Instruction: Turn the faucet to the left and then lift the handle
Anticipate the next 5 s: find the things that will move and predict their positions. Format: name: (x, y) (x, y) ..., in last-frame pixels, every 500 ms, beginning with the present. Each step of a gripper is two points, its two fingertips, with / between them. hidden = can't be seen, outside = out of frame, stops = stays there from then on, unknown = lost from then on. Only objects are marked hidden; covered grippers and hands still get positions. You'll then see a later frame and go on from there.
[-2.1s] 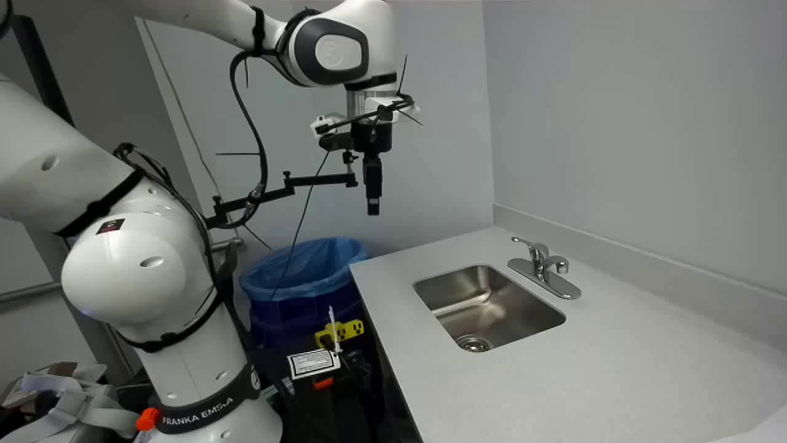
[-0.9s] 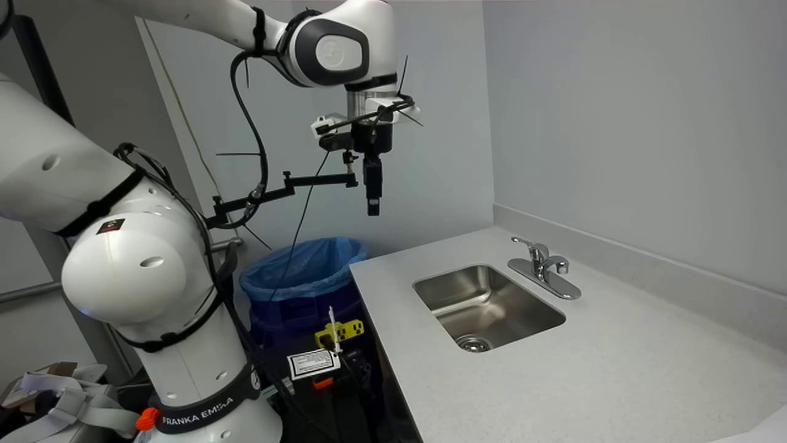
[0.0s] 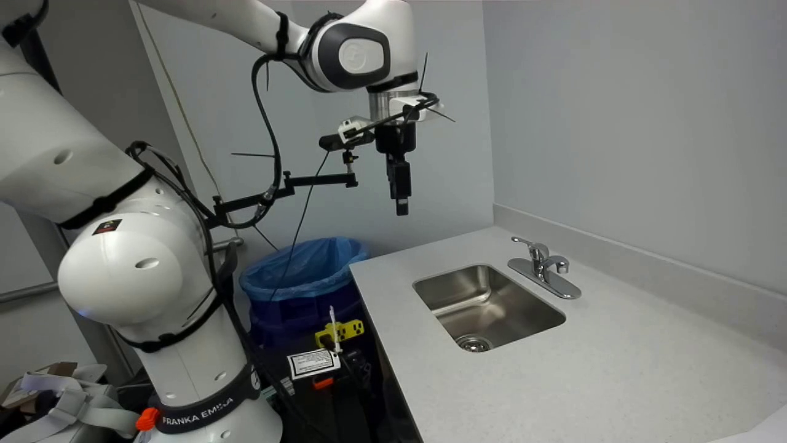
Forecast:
gripper: (402, 214)/(396, 199) (449, 213)/(435, 199) (502, 212)/(481, 199) (529, 215)/(504, 204) (529, 215)/(505, 203) (535, 219)/(511, 206) (562, 232)/(539, 217) (590, 250)/(567, 234) (603, 272)/(580, 256) (606, 282)/(582, 266) (599, 286)/(574, 270)

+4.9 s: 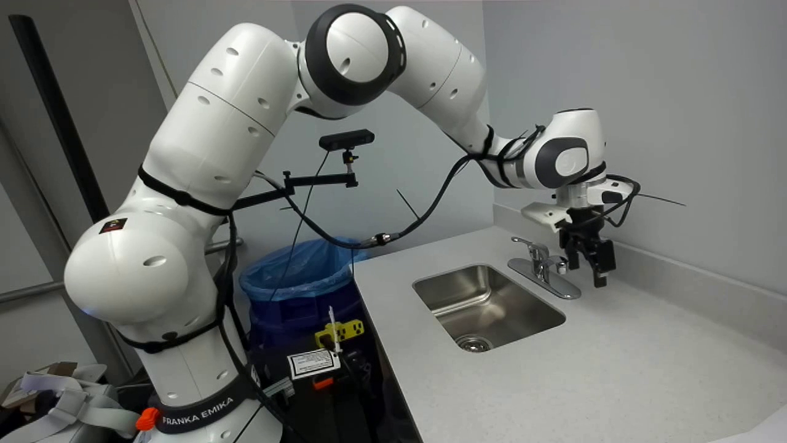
chrome faucet spout: (553, 265) (545, 265) (534, 264) (520, 262) (512, 259) (506, 256) stops
gripper: (600, 286)/(576, 270) (592, 285)/(564, 270) (572, 284)/(542, 271) (550, 279)/(520, 268) (533, 274)/(504, 264) (519, 272)/(491, 263) (515, 274)/(487, 265) (521, 267)/(491, 259) (525, 257)/(510, 253) (513, 252)/(513, 252) (512, 253)/(512, 252)

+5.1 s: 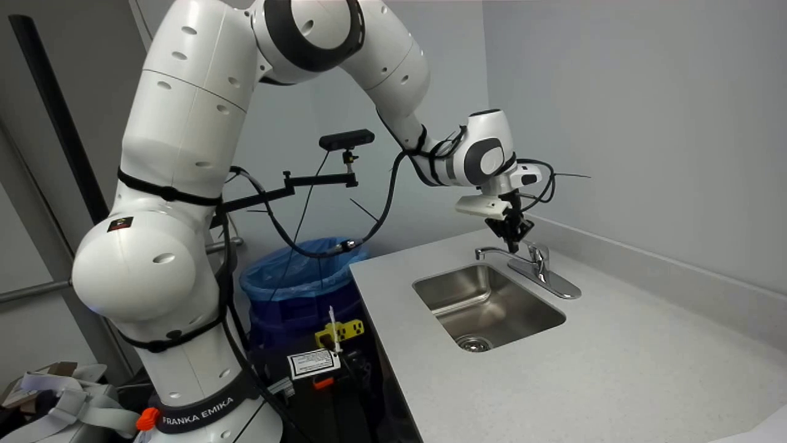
gripper: (514, 251)/(514, 251) (514, 242)/(514, 242) (518, 235)/(518, 235) (523, 228)/(523, 228) (528, 227)/(528, 227) (531, 227)/(530, 227) (532, 223)/(532, 223) (522, 214)/(521, 214) (516, 213)/(503, 207) (515, 208)/(487, 195) (514, 207)/(485, 192)

